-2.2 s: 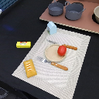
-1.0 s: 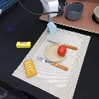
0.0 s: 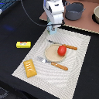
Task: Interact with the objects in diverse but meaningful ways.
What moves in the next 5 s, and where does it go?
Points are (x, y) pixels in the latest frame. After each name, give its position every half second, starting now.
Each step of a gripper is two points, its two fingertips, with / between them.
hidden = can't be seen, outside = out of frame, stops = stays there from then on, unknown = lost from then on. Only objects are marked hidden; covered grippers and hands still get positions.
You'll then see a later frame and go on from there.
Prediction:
light blue milk carton: (52, 28) (52, 28) (52, 28) (52, 27) (50, 27) (43, 28) (37, 29) (38, 30) stops
gripper: (50, 24)/(49, 21) (51, 23)/(50, 20) (51, 24)/(50, 22) (52, 24)/(50, 21) (50, 22)/(48, 20) (39, 23)/(37, 20) (37, 27)/(36, 24) (36, 24)/(36, 22) (31, 19)/(31, 16) (26, 26)/(26, 23) (25, 33)/(26, 30)

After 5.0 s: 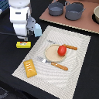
yellow butter box: (24, 45) (24, 45) (24, 45) (24, 46) (30, 42) (39, 36) (48, 31) (55, 30) (58, 31) (57, 35) (59, 35)
gripper: (25, 33)/(26, 30) (22, 41)/(23, 37) (23, 45)/(23, 41) (22, 45)/(23, 42) (28, 41)/(28, 37) (38, 32)/(38, 29) (48, 29)/(47, 26) (56, 27)/(56, 25) (57, 30)/(57, 27) (57, 34)/(56, 31) (59, 30)/(59, 27)

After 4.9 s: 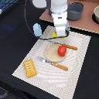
light blue milk carton: (38, 30) (38, 30) (38, 30) (38, 30) (38, 30) (38, 30) (38, 30) (37, 31) (37, 31) (37, 32) (37, 37)
gripper: (59, 32)/(59, 29) (57, 23)/(57, 20) (47, 20)/(46, 18) (39, 19)/(39, 17) (40, 21)/(40, 18) (39, 22)/(39, 20) (38, 25)/(38, 22) (37, 29)/(37, 26) (36, 30)/(37, 27) (36, 31)/(37, 28) (35, 36)/(37, 33)

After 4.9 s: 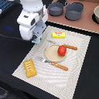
light blue milk carton: (37, 37) (37, 41) (37, 43) (38, 44) stops
golden toy bread: (30, 68) (30, 68) (30, 68) (30, 68) (30, 68) (30, 68) (30, 68) (30, 68) (30, 69) (30, 70) (38, 69)
gripper: (35, 35)/(37, 32) (35, 40)/(38, 38) (35, 40)/(38, 37) (32, 32)/(36, 30) (26, 34)/(31, 31) (23, 46)/(29, 44) (23, 54)/(28, 51) (24, 60)/(29, 57) (23, 66)/(28, 64) (25, 66)/(30, 64) (35, 64)/(40, 62)

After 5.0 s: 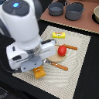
golden toy bread: (38, 69) (50, 58) (60, 46) (63, 34) (59, 25) (52, 22) (50, 24) (47, 26) (44, 30) (44, 31) (44, 31)
gripper: (35, 64)/(40, 62) (48, 53)/(53, 50) (53, 42)/(57, 39) (57, 30)/(61, 27) (52, 20)/(56, 18) (44, 18)/(47, 16) (44, 20)/(48, 18) (41, 22)/(44, 21) (40, 25)/(43, 23) (43, 20)/(46, 18) (46, 15)/(50, 14)

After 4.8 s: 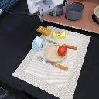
red tomato: (62, 51) (62, 51) (62, 51) (62, 51) (62, 51) (62, 51) (62, 51) (62, 50) (61, 50) stops
gripper: (45, 15)/(49, 13) (48, 18)/(52, 17) (52, 23)/(57, 23) (56, 27)/(61, 27) (58, 32)/(62, 33) (58, 37)/(62, 38) (58, 41)/(62, 42) (58, 45)/(62, 46) (57, 46)/(61, 48) (58, 47)/(62, 49) (58, 47)/(63, 49)

